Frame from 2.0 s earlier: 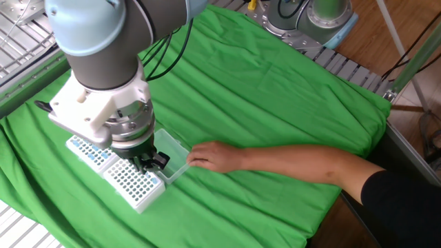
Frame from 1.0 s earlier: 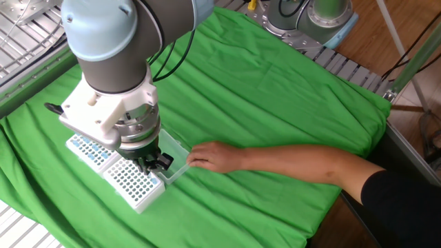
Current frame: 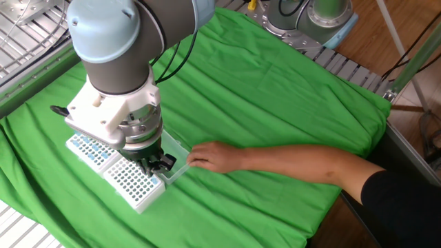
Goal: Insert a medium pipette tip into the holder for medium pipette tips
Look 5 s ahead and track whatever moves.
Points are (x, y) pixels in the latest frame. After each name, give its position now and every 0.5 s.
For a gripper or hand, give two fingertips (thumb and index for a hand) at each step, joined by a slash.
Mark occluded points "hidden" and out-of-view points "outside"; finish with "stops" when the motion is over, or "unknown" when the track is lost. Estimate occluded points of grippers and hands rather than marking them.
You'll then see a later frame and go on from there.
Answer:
white pipette tip box with clear lid: (148, 171) (150, 174) (153, 177) (155, 181) (161, 185) (164, 188) stops
white pipette tip box with clear lid: (110, 141) (110, 141) (110, 141) (110, 141) (110, 141) (110, 141) (111, 140) (118, 136) (118, 138) (117, 141) (116, 142)
blue pipette tip: (151, 177) (154, 180) (157, 184) (161, 188) (167, 193) (170, 196) stops
human hand: (189, 164)/(187, 161) (192, 166)/(189, 163) (194, 168)/(191, 165) (191, 166)/(188, 163) (166, 146)/(163, 143) (151, 135)/(147, 132) (152, 134)/(149, 131) (158, 130)/(156, 126) (158, 132)/(155, 128) stops
gripper: (155, 173)/(146, 169) (158, 173)/(148, 168) (145, 167)/(135, 163) (127, 158)/(115, 155) (120, 157)/(107, 155) (115, 157)/(102, 155) (113, 157)/(100, 155) (113, 156)/(100, 154) (114, 157)/(101, 155) (114, 159)/(102, 157) (116, 160)/(104, 158)

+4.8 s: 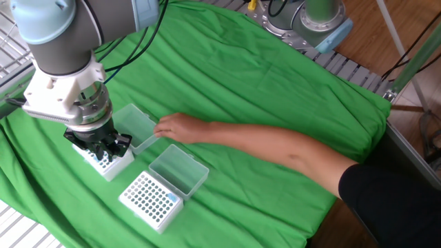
blue pipette tip: (110, 158) (109, 158) (109, 158) (109, 158) (109, 159) (108, 160) (108, 160) (109, 155) (110, 148) (112, 141) (124, 154)
human hand: (156, 134)/(154, 131) (156, 134)/(153, 131) (156, 135)/(151, 125) (191, 174)/(182, 163) (200, 183)/(191, 175) (200, 183)/(193, 177) (201, 182)/(194, 179) (200, 181)/(194, 179) (199, 180)/(193, 178) stops
gripper: (115, 160)/(103, 158) (117, 158)/(105, 155) (117, 159)/(105, 157) (116, 161)/(104, 159) (114, 164)/(104, 162) (112, 163)/(103, 161) (108, 161)/(107, 161) (107, 158)/(107, 158) (105, 147)/(105, 147) (110, 138)/(110, 137) (128, 151)/(128, 151)

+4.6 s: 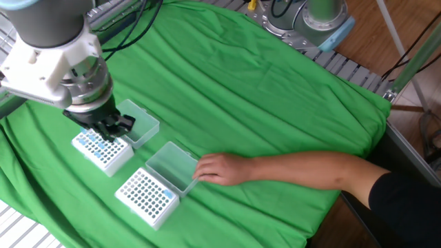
blue pipette tip: (112, 141) (128, 157) (144, 173) (151, 180) (152, 182) (154, 184) (156, 185) (159, 186) stops
human hand: (198, 178)/(193, 177) (198, 177)/(192, 176) (197, 176)/(191, 175) (197, 176)/(191, 175) (197, 177)/(191, 175) (197, 177)/(191, 176) (197, 178)/(191, 176) (197, 178)/(191, 176) (197, 178)/(191, 176) (198, 178)/(190, 176) (186, 166)/(178, 163)
gripper: (113, 138)/(112, 138) (131, 154)/(130, 153) (147, 170)/(147, 170) (151, 177)/(151, 176) (152, 181)/(152, 181) (153, 182)/(153, 182) (155, 182)/(155, 182) (164, 185)/(153, 180) (162, 182)/(151, 177) (139, 172)/(127, 168) (119, 162)/(106, 160)

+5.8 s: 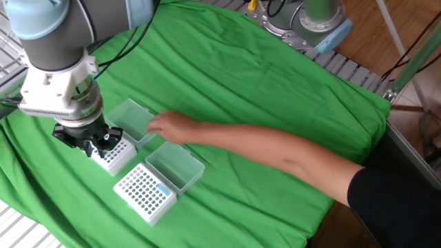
blue pipette tip: (99, 154) (99, 155) (102, 155) (102, 152) (103, 148) (107, 144) (129, 154) (142, 165) (146, 174) (145, 177) (147, 178)
human hand: (154, 132)/(146, 131) (154, 133)/(145, 132) (189, 160)/(183, 145) (195, 168)/(190, 159) (200, 176)/(196, 172) stops
gripper: (106, 155)/(92, 154) (108, 157)/(97, 156) (108, 157)/(103, 156) (107, 154)/(104, 153) (107, 146)/(104, 146) (109, 139)/(107, 139) (130, 148)/(128, 148) (147, 161)/(146, 161) (150, 171)/(149, 170) (148, 173)/(147, 173) (149, 174)/(149, 174)

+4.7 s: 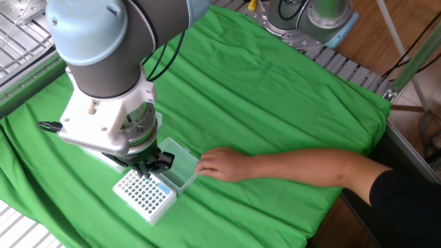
white pipette tip box with clear lid: (158, 181) (156, 183) (156, 183) (156, 183) (156, 183) (156, 183) (156, 183) (157, 183) (159, 184) (165, 190) (172, 189)
blue pipette tip: (163, 187) (161, 189) (161, 189) (161, 189) (161, 189) (161, 189) (161, 189) (161, 189) (163, 191) (171, 198) (178, 196)
blue pipette tip: (161, 185) (158, 186) (158, 186) (158, 186) (158, 186) (158, 186) (158, 186) (158, 187) (160, 189) (168, 195) (175, 194)
blue pipette tip: (145, 178) (148, 179) (149, 179) (151, 179) (151, 180) (152, 181) (154, 182) (155, 184) (157, 186) (165, 192) (171, 191)
human hand: (198, 173)/(194, 170) (198, 174)/(194, 172) (198, 174)/(194, 172) (198, 174)/(194, 172) (198, 174)/(194, 172) (198, 174)/(194, 172) (198, 174)/(194, 172) (199, 176)/(195, 174) (200, 179)/(197, 175) (207, 183)/(205, 178) (209, 184)/(210, 176)
gripper: (148, 173)/(147, 173) (150, 174)/(149, 174) (152, 175)/(152, 175) (154, 175)/(153, 175) (154, 175)/(154, 175) (157, 177)/(151, 175) (163, 179)/(150, 177) (153, 172)/(141, 170) (137, 155)/(125, 154) (123, 142)/(108, 141) (115, 141)/(101, 140)

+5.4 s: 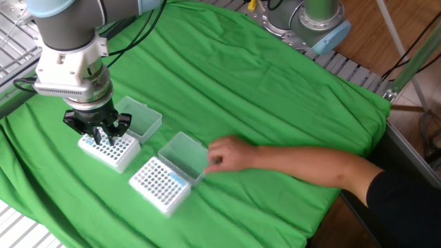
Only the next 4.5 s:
white pipette tip box with clear lid: (173, 174) (137, 199) (127, 199) (125, 196) stops
blue pipette tip: (178, 180) (138, 210) (123, 209) (120, 206) (120, 206) (122, 205) stops
blue pipette tip: (175, 177) (135, 207) (121, 206) (118, 203) (118, 203) (120, 201) stops
blue pipette tip: (172, 175) (133, 204) (120, 203) (117, 200) (117, 200) (119, 198) stops
blue pipette tip: (110, 144) (110, 144) (109, 144) (108, 144) (107, 140) (108, 138) (111, 146) (113, 168) (110, 184) (107, 196)
human hand: (205, 171)/(209, 163) (179, 202)/(180, 196) (169, 203)/(168, 198) (173, 200)/(166, 193) (175, 199)/(166, 192) (174, 196)/(168, 192) stops
gripper: (115, 143)/(101, 142) (115, 145)/(103, 144) (114, 146)/(104, 145) (112, 147)/(107, 146) (112, 142)/(108, 141) (109, 135)/(107, 134) (114, 137)/(112, 137) (117, 160)/(115, 159) (114, 179)/(113, 179) (111, 192)/(109, 192)

